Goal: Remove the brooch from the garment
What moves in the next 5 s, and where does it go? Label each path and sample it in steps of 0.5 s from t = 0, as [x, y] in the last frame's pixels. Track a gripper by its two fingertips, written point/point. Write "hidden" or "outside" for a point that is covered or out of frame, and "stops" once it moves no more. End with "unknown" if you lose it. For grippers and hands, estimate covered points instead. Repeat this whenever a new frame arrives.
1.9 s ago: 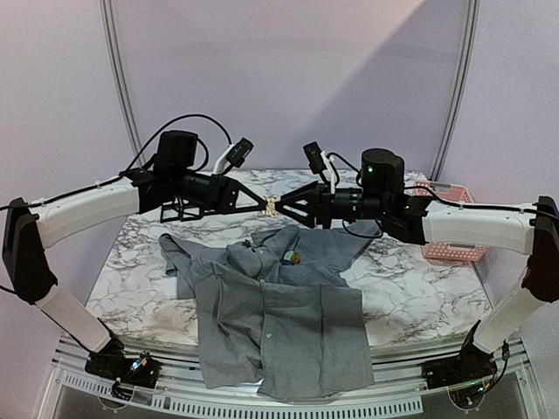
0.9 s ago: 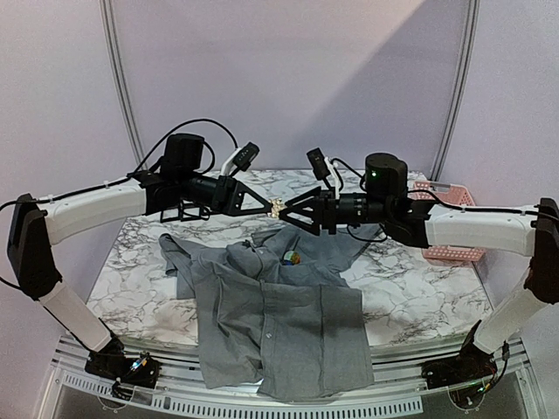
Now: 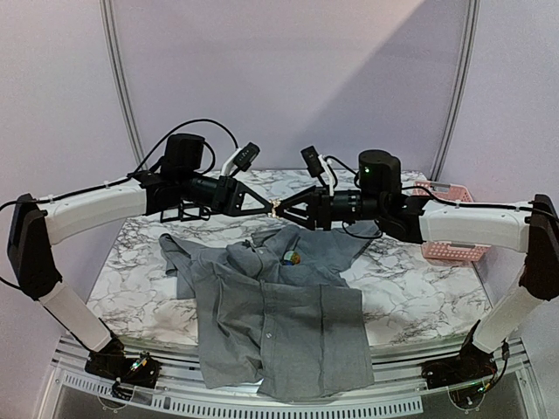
gold brooch: [276, 208] [276, 208] [275, 207] [274, 206] [274, 206] [273, 207] [273, 207] [273, 208] [275, 211] [269, 210] [255, 206]
robot's right gripper: [277, 211]/[281, 206] [276, 210]/[279, 206] [276, 209]/[278, 207] [277, 207]/[279, 206] [277, 204]/[279, 204] [277, 205]/[279, 205] [278, 205]/[280, 205] [278, 206]/[280, 205] [276, 205]/[279, 203] [277, 206]/[284, 201] [290, 196]/[303, 191]

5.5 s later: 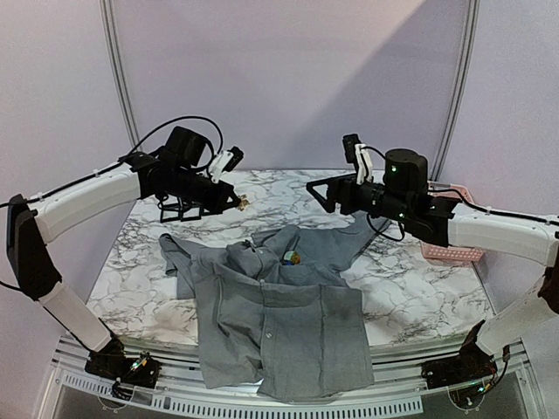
gold brooch: [242, 203] hidden hidden hidden hidden hidden hidden hidden [170, 214] stops
robot's left gripper: [238, 203]/[238, 203] [193, 205]/[193, 206] [167, 197]/[167, 198] [167, 194]/[167, 195] [163, 201]/[164, 201] [164, 207]/[165, 207] [163, 207]/[168, 210] [165, 207]/[174, 214] [168, 195]/[182, 202] [196, 170]/[220, 181] [271, 215]/[296, 230]
robot's right gripper: [308, 186]/[329, 182] [332, 187]/[356, 184] [349, 192]/[373, 189] [362, 190]/[385, 188] [363, 189]/[386, 187] [362, 190]/[385, 188] [362, 190]/[385, 189] [361, 193]/[384, 192] [361, 193]/[383, 192] [348, 203]/[372, 201] [349, 218]/[372, 225]

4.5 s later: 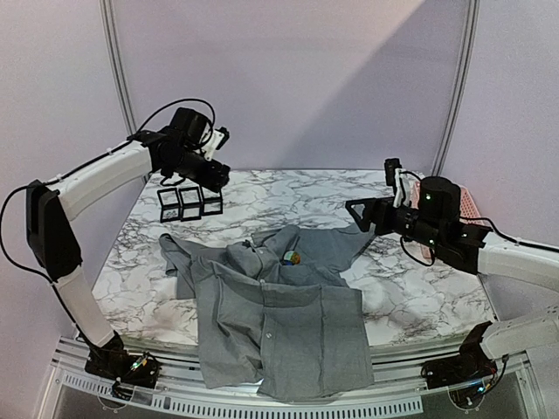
round multicoloured brooch: [292, 258] [292, 258] [292, 258] [292, 258] [292, 258] [291, 256] [298, 225] [296, 239] hidden hidden hidden
round dark blue brooch: [287, 264] [287, 264] [287, 264] [287, 264] [287, 264] [287, 262] [294, 238] [293, 255] [285, 257] [285, 260] [285, 262]
robot's left gripper: [203, 171]/[228, 182] [271, 217]/[296, 233] [271, 223]/[298, 240] [271, 231]/[292, 245] [274, 241]/[283, 247] [275, 246]/[276, 247] [277, 217]/[278, 217] [277, 237]/[278, 237] [270, 242]/[271, 242] [268, 239]/[271, 238] [244, 231]/[269, 234]
robot's right gripper: [347, 204]/[370, 202] [349, 219]/[372, 227] [351, 234]/[372, 244] [347, 234]/[366, 243] [347, 237]/[359, 243] [355, 242]/[355, 242] [366, 232]/[366, 232] [364, 220]/[380, 225] [314, 229]/[327, 226] [283, 243]/[292, 240] [285, 249]/[297, 244]

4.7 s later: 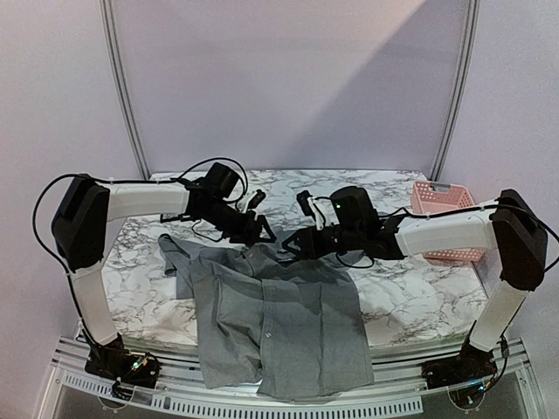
round dark blue brooch: [285, 261] [285, 263] [285, 264] [287, 258] [290, 252] [291, 248] [290, 245] [290, 242] [289, 239] hidden hidden
robot's left gripper: [257, 241]/[274, 240] [240, 230]/[266, 237] [243, 245]/[269, 255] [254, 252]/[267, 257] [271, 251]/[272, 251] [269, 242]/[270, 241] [270, 240]/[271, 239] [270, 240]/[271, 239] [269, 237]/[270, 236] stops
robot's right gripper: [283, 246]/[294, 243] [284, 253]/[299, 246] [288, 263]/[305, 252] [285, 259]/[303, 247] [290, 241]/[312, 232] [291, 237]/[310, 229] [286, 242]/[295, 238] [283, 247]/[290, 244] [284, 246]/[293, 242] [284, 245]/[297, 239] [281, 239]/[297, 231]

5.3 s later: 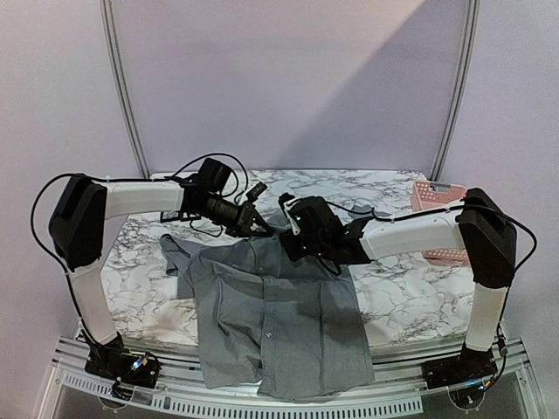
robot's left gripper: [271, 234]/[272, 234] [269, 233]/[271, 232] [253, 230]/[272, 231] [267, 238]/[283, 243] [269, 240]/[285, 245] [255, 225]/[275, 227] [256, 241]/[274, 241] [258, 244]/[275, 242] [263, 243]/[281, 245] [267, 229]/[284, 235] [282, 241]/[289, 250]
robot's right gripper: [282, 239]/[296, 232] [285, 235]/[299, 230] [287, 240]/[300, 235] [290, 239]/[300, 235] [287, 240]/[302, 234] [281, 242]/[299, 234] [282, 247]/[298, 241] [291, 243]/[297, 241] [297, 244]/[297, 244] [292, 240]/[293, 240] [296, 242]/[297, 242]

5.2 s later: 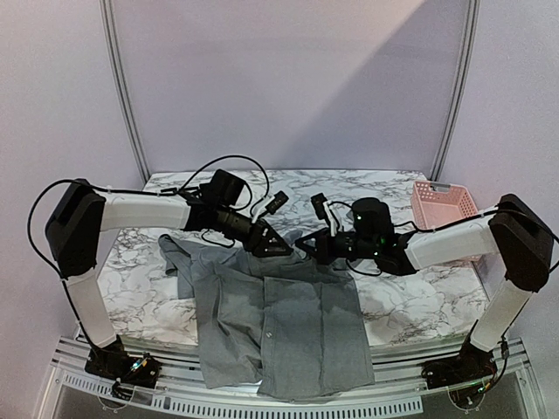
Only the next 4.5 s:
robot's left gripper: [284, 244]/[291, 252] [288, 247]/[291, 252] [291, 250]/[293, 253] stops
robot's right gripper: [297, 243]/[297, 243] [296, 246]/[296, 245] [294, 246]/[294, 246] [294, 246]/[294, 246] [298, 247]/[307, 241] [303, 251]/[311, 247] [303, 255]/[309, 252] [302, 256]/[307, 255] [302, 256]/[304, 254] [300, 254]/[301, 254]

